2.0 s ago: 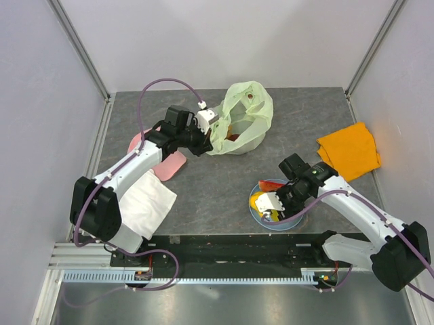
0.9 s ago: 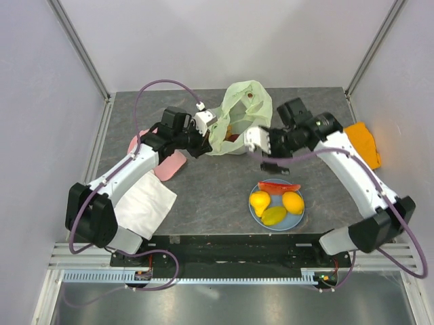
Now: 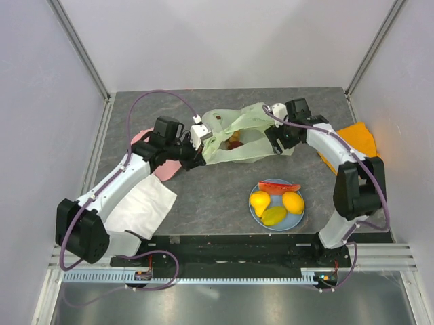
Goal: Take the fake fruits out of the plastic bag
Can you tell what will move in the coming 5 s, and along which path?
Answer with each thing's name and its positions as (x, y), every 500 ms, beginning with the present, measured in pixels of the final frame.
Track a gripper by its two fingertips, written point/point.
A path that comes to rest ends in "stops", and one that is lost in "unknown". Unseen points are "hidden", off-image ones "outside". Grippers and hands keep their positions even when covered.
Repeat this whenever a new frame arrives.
pale green plastic bag: (245, 134) (248, 137) (246, 135) (247, 135) (247, 135) (247, 134) (248, 134) (249, 134) (249, 134) (249, 135) (258, 138)
dark red apple: (235, 146) (237, 147) (237, 148) (236, 149) hidden (257, 153) (270, 187) (278, 199) stops
brown longan bunch: (233, 137) (237, 138) (236, 139) hidden hidden (236, 140) (236, 140) (236, 140) (236, 140) (236, 140) (243, 144)
robot's left gripper: (206, 163)/(206, 163) (210, 154)/(210, 154) (211, 153)/(211, 153) (211, 153)/(211, 153) (212, 152)/(212, 152) (212, 152)/(212, 152) (211, 156)/(211, 156) (211, 156)/(211, 156) (211, 156)/(211, 156) (211, 156)/(211, 156) (213, 151)/(213, 151)
robot's right gripper: (274, 151)/(288, 141) (248, 134)/(258, 126) (239, 156)/(252, 149) (232, 159)/(246, 150) (237, 154)/(248, 144) (250, 150)/(258, 136) (274, 205)/(273, 187) (282, 210)/(280, 191) (276, 183)/(279, 160) (255, 136)/(265, 127) (286, 149)/(299, 143)

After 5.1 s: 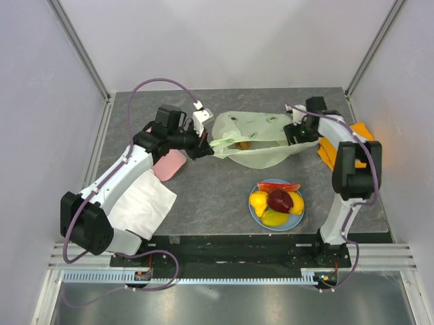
pale green plastic bag: (259, 139) (269, 144) (266, 142) (266, 141) (265, 135) (261, 120) (267, 133) (272, 138) (271, 131) (279, 139) (288, 149)
green star fruit: hidden (271, 136) (271, 135) (273, 133) (271, 125) (260, 110) (268, 124) (276, 130) (271, 123) (280, 130) (292, 138)
brown longan bunch: (244, 144) (254, 145) (253, 143) (253, 141) (254, 135) (252, 123) (256, 133) (263, 139) (260, 133) (270, 139) (281, 146)
robot's left gripper: (214, 152)/(214, 152) (222, 141)/(222, 141) (224, 124)/(224, 124) (229, 120)/(229, 120) (229, 129)/(229, 129) (227, 135)/(227, 135) (227, 140)/(227, 140) (229, 138)/(229, 138) (230, 140)/(230, 140) (234, 147)/(234, 147) (241, 142)/(241, 142)
robot's right gripper: (289, 151)/(303, 145) (263, 135)/(270, 126) (262, 141)/(268, 130) (263, 141)/(270, 132) (264, 133)/(276, 119) (266, 115)/(273, 108) (284, 157)/(290, 152) (276, 136)/(286, 126) (275, 130)/(289, 117) (278, 131)/(293, 122) (297, 157)/(316, 148)

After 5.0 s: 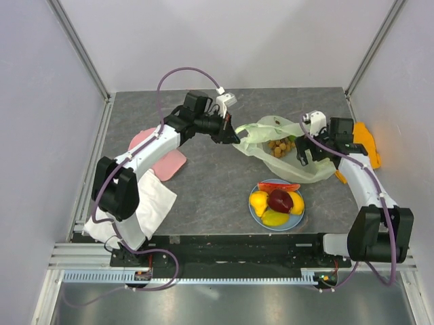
pale green plastic bag: (288, 149) (288, 144) (288, 138) (280, 130) (262, 124) (246, 136) (235, 151) (230, 149) (225, 147) (225, 146) (228, 144)
green star fruit: (292, 138) (292, 135) (288, 129) (281, 123) hidden hidden hidden (237, 136) (232, 132) (229, 129) (229, 127)
brown longan bunch: (281, 146) (280, 144) (278, 140) (273, 139) hidden hidden (221, 154) (222, 153) stops
robot's left gripper: (240, 141)/(240, 141) (245, 145)/(245, 145) (247, 148)/(247, 148) (254, 155)/(254, 155) (230, 85)/(230, 85) (203, 142)/(203, 142) (187, 175)/(187, 175) (192, 176)/(192, 176) (198, 175)/(198, 175) stops
robot's right gripper: (298, 157)/(318, 148) (292, 147)/(310, 139) (288, 134)/(307, 131) (289, 123)/(307, 124) (283, 117)/(302, 111) (243, 143)/(256, 130) (226, 150)/(239, 139) (229, 141)/(246, 133) (222, 135)/(238, 129) (233, 132)/(234, 132) (232, 128)/(241, 124)

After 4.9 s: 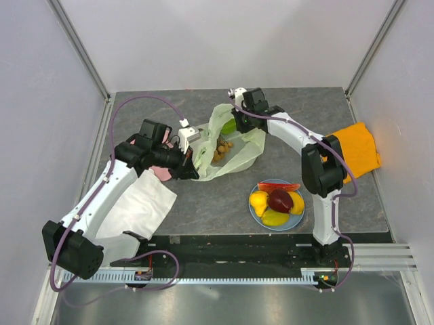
green star fruit: (230, 127) (227, 127) (227, 127) (226, 127) (226, 128) (226, 129) hidden hidden hidden hidden (216, 148)
brown longan bunch: (221, 150) (220, 150) (221, 149) (222, 149) (221, 150) (220, 151) (219, 151) (219, 150) hidden (218, 144) (212, 154)
robot's left gripper: (199, 176)/(199, 176) (202, 177)/(202, 177) (206, 179)/(206, 179) (207, 172)/(207, 172) (207, 174)/(207, 174) (209, 181)/(209, 181) (212, 186)/(212, 186) (213, 186)/(213, 186) (212, 172)/(212, 172) (207, 164)/(207, 164) (207, 160)/(207, 160)
robot's right gripper: (237, 129)/(239, 128) (222, 126)/(237, 124) (223, 120)/(237, 123) (225, 121)/(232, 124) (218, 128)/(232, 136) (221, 123)/(234, 132) (216, 123)/(222, 127) (213, 125)/(215, 126) (217, 129)/(217, 129) (232, 115)/(233, 115) (216, 128)/(224, 132)

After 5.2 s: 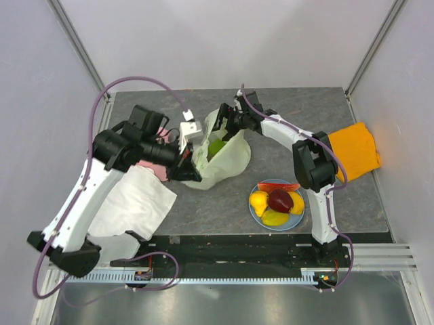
pale green plastic bag: (220, 153) (224, 165) (225, 169) (226, 165) (226, 161) (224, 165) (226, 164) (225, 162) (225, 162) (227, 160) (227, 158)
green star fruit: (216, 148) (219, 160) (222, 160) (225, 157) (225, 154) (225, 155) (226, 155) (224, 157) (226, 156) (242, 139) (264, 151)
brown longan bunch: (210, 159) (213, 173) (222, 172) hidden hidden (222, 169) (222, 169) (222, 169) (222, 170) (225, 169) (226, 168)
robot's left gripper: (202, 179)/(202, 179) (200, 203)/(200, 203) (186, 190)/(186, 190) (189, 191)/(189, 191) (186, 189)/(186, 189) (182, 185)/(182, 185) (183, 185)/(183, 185) (184, 185)/(184, 185) (185, 185)/(185, 185) (187, 179)/(187, 179) (190, 172)/(190, 172)
robot's right gripper: (209, 131)/(223, 139) (211, 143)/(228, 147) (215, 172)/(233, 166) (224, 154)/(241, 156) (225, 152)/(237, 143) (236, 159)/(235, 140) (228, 156)/(222, 141) (231, 164)/(223, 146) (227, 159)/(224, 151) (244, 141)/(242, 131) (279, 169)/(280, 158)

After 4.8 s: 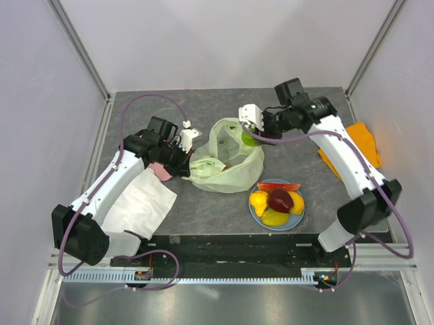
pale green plastic bag: (227, 158) (228, 158) (228, 157) (228, 157) (228, 157) (227, 159) (225, 166) (222, 173) (218, 180) (218, 175) (224, 166)
green star fruit: (252, 138) (275, 164) (294, 185) (293, 188) stops
brown longan bunch: (226, 168) (226, 168) (227, 167) (227, 167) (227, 167) (225, 168) (220, 170) (215, 173) (215, 179) hidden (214, 153)
robot's left gripper: (189, 174)/(189, 174) (191, 171)/(191, 171) (191, 170)/(191, 170) (192, 170)/(192, 170) (193, 170)/(193, 170) (194, 170)/(194, 170) (191, 173)/(191, 173) (163, 196)/(163, 196) (162, 200)/(162, 200) (167, 196)/(167, 196) (168, 193)/(168, 193)
robot's right gripper: (256, 142)/(256, 131) (292, 180)/(296, 172) (291, 190)/(295, 185) (290, 191)/(294, 186) (288, 196)/(297, 186) (289, 179)/(299, 167) (266, 142)/(277, 128) (222, 158)/(228, 149) (214, 180)/(223, 163) (215, 191)/(224, 175) (223, 168)/(225, 164)

